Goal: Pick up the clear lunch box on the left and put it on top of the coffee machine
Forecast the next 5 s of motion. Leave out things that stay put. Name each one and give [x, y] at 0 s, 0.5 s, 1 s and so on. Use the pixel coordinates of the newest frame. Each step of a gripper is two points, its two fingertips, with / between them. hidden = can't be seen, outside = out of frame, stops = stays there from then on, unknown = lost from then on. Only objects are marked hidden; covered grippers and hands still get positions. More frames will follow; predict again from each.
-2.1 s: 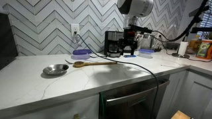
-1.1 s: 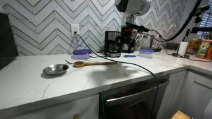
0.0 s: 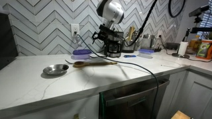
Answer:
clear lunch box with purple lid: [81, 54] [81, 54] [81, 54] [81, 54] [81, 54] [81, 54] [82, 52] [84, 49] [89, 47] [94, 44] [98, 40]
gripper: [102, 48]/[93, 44] [100, 50]/[91, 46] [98, 50]/[90, 47] [97, 53]/[89, 49] [93, 55]/[89, 53] [91, 54]/[89, 53] [92, 52]/[91, 52] [95, 49]/[94, 48] [100, 47]/[99, 47] [106, 43]/[105, 43] [105, 36]/[104, 36]

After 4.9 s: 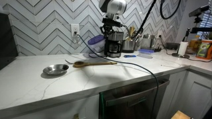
clear lunch box with purple lid: [97, 42] [99, 33] [101, 24] [104, 20] [109, 23] [113, 26] [114, 27] stops
gripper: [106, 38]/[104, 38] [104, 30]/[103, 29] [107, 19]/[105, 19] [115, 17]/[114, 16] [119, 20]/[118, 20] [122, 25]/[121, 24] [123, 26]/[122, 25] [123, 27]/[122, 26] [122, 26]/[120, 25] [124, 25]/[118, 20] [120, 21]/[111, 15]

